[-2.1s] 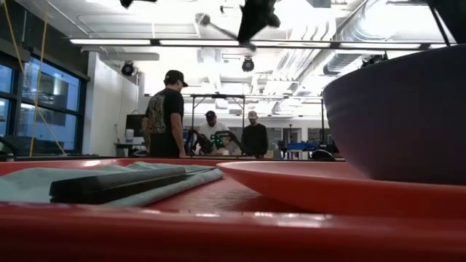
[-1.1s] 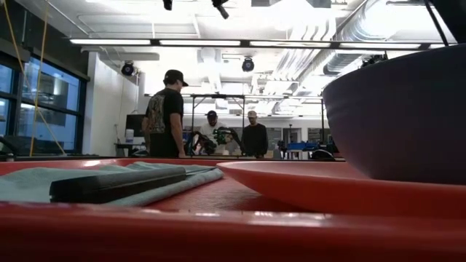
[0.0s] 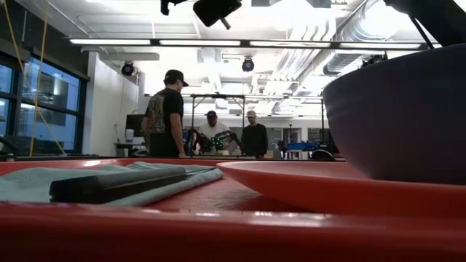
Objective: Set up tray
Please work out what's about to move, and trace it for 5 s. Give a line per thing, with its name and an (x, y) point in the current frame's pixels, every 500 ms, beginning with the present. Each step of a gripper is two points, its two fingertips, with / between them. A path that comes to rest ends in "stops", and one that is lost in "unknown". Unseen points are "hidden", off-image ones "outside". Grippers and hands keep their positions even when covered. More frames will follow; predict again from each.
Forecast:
fork with teal and white checkered handle: (217, 14) (215, 15) (214, 16) (220, 16) (222, 15) (223, 18) (226, 12) (225, 9) stops
robot's left gripper: outside outside outside (203, 1)/outside outside outside outside outside outside outside outside
robot's right gripper: (220, 15)/(220, 15) (215, 15)/(215, 15) (217, 21)/(217, 21) (224, 22)/(224, 22) (222, 20)/(222, 20) (221, 21)/(221, 21) (227, 13)/(227, 13) stops

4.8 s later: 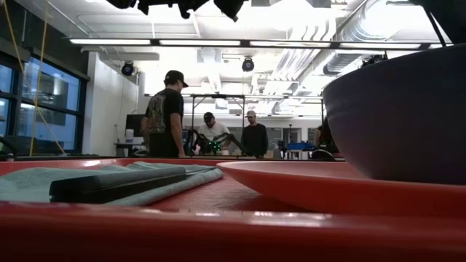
fork with teal and white checkered handle: (224, 7) (224, 6) (223, 6) (198, 4) (136, 1) (79, 7) (75, 28) (71, 55) (71, 66) (74, 80) (80, 94)
robot's left gripper: outside outside outside outside outside outside outside (117, 27)/(110, 22) (130, 38)/(123, 33) (115, 22)/(107, 17) (113, 51)/(105, 46)
robot's right gripper: (225, 10)/(225, 10) (226, 9)/(226, 9) outside outside outside outside outside outside stops

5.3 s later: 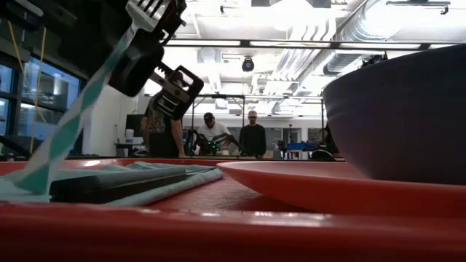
fork with teal and white checkered handle: (84, 103) (87, 129) (87, 182) stops
robot's left gripper: (113, 59)/(104, 53) (156, 116)/(118, 97) (191, 145)/(174, 137) (184, 148)/(171, 142) (191, 155)/(178, 151) (192, 153)/(179, 150) (201, 136)/(195, 133) (138, 148)/(137, 148) (165, 133)/(165, 133) (179, 142)/(179, 142) (162, 153)/(162, 153)

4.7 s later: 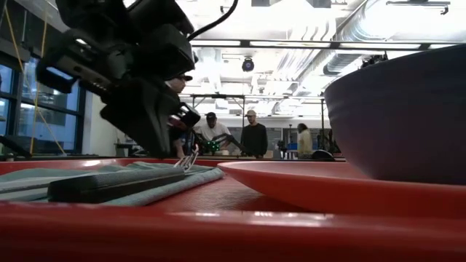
fork with teal and white checkered handle: (87, 182) (87, 182) (87, 182) (80, 116) (104, 158) (113, 175) stops
knife with black handle: (124, 183) (124, 183) (124, 183) (133, 182) (147, 177) (153, 175) stops
robot's left gripper: (160, 153)/(159, 153) (167, 152)/(167, 152) (171, 156)/(171, 156) (186, 175)/(186, 175) (192, 144)/(192, 144) (168, 99)/(168, 99) (126, 85)/(126, 85) (116, 125)/(116, 125) (114, 132)/(115, 133) (105, 148)/(119, 150) (100, 154)/(124, 157)

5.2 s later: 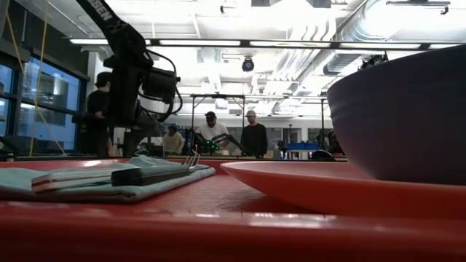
spoon with teal handle: hidden hidden hidden (116, 154) (127, 103) (117, 62) (93, 57) (81, 103) (80, 120) (86, 137) (93, 158)
robot's left gripper: (103, 160)/(126, 163) (98, 174)/(120, 174) (106, 174)/(112, 174) (114, 156)/(118, 156) (132, 106)/(135, 103) (126, 62)/(128, 57) (98, 60)/(101, 54) (100, 108)/(105, 103) (105, 118)/(111, 115) (98, 142)/(104, 140) (111, 161)/(118, 159)

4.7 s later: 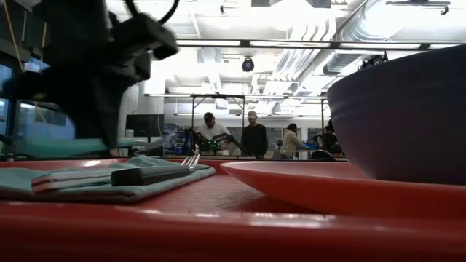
spoon with teal handle: (86, 147) (98, 166) (105, 169) (105, 169) (105, 169) (105, 169) (105, 169) (105, 169) (105, 169) (105, 170) (99, 168)
robot's left gripper: (102, 150)/(108, 148) (112, 168)/(118, 166) (104, 170)/(137, 160) (119, 155)/(147, 144) (165, 147)/(186, 136) (149, 156)/(167, 148) (155, 158)/(173, 150) (153, 163)/(172, 155) (156, 174)/(175, 167) (162, 181)/(180, 174) (161, 169)/(168, 166)

